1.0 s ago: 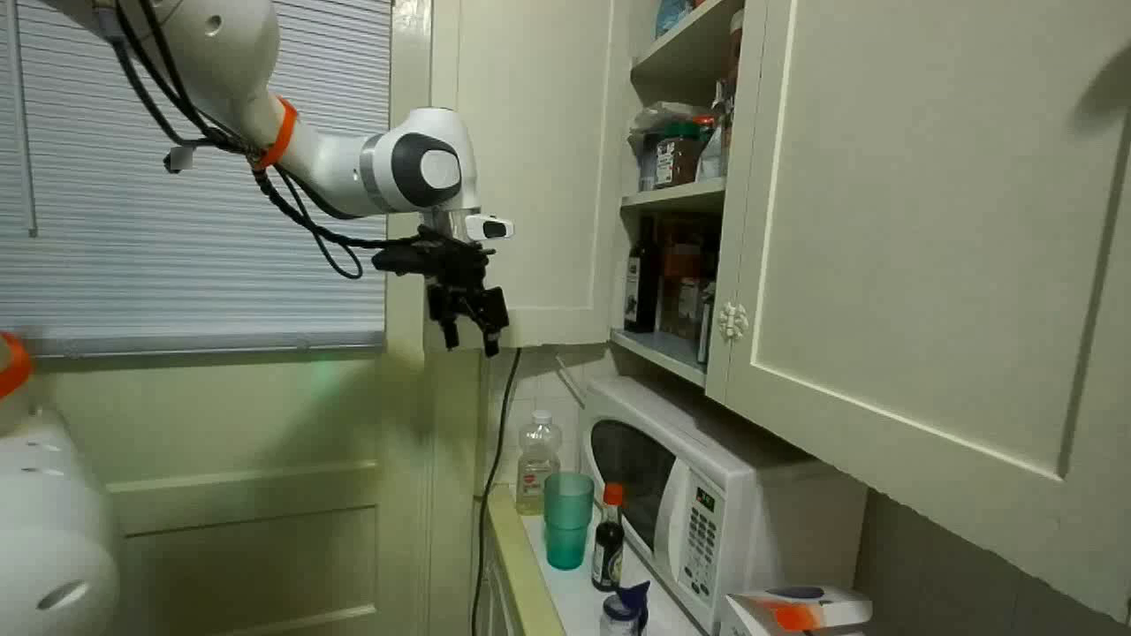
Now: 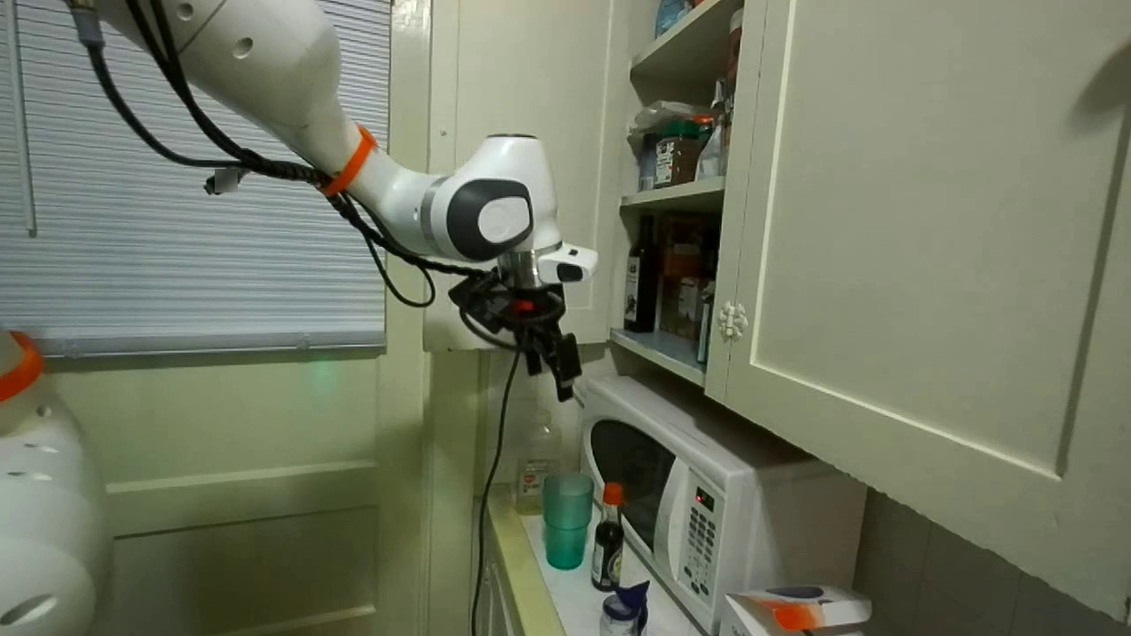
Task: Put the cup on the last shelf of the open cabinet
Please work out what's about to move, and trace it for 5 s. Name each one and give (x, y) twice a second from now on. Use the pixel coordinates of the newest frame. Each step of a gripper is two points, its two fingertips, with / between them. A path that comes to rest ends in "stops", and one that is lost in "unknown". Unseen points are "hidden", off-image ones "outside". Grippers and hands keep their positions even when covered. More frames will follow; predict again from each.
green plastic cup: (567, 519) (567, 519) (567, 519) (567, 519) (567, 519) (566, 518) (557, 507) (542, 448) (558, 371) (592, 343) (627, 283)
gripper: (566, 398)/(537, 375) (569, 446)/(546, 417) (565, 452)/(552, 413) (562, 505)/(559, 460) (565, 523)/(563, 485) (563, 523)/(563, 503) (558, 518)/(558, 514) (540, 449)/(540, 447) (556, 381)/(555, 379) (592, 363)/(592, 362) (626, 287)/(626, 285)

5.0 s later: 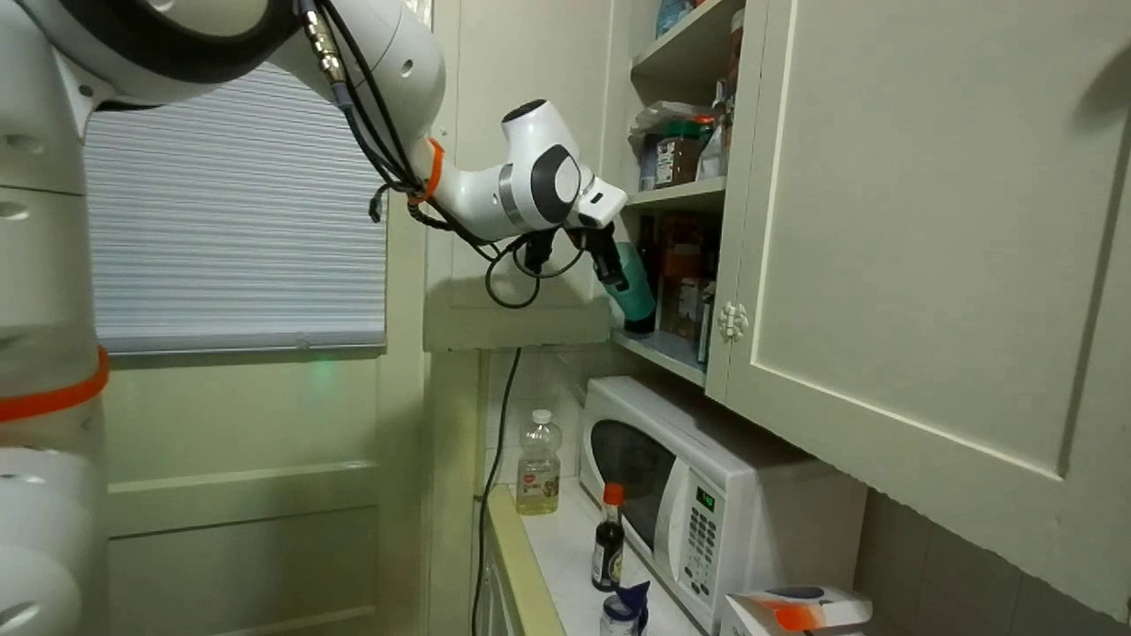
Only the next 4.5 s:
green plastic cup: (627, 283) (666, 287) (669, 295) (664, 303) stops
gripper: (626, 287)/(626, 285) (678, 284)/(678, 282) (672, 311)/(672, 309) (667, 304)/(670, 290) (666, 305)/(671, 274) (675, 312)/(679, 279) (669, 305)/(668, 271) (664, 290)/(659, 257) (664, 287)/(658, 253) (654, 274)/(641, 243)

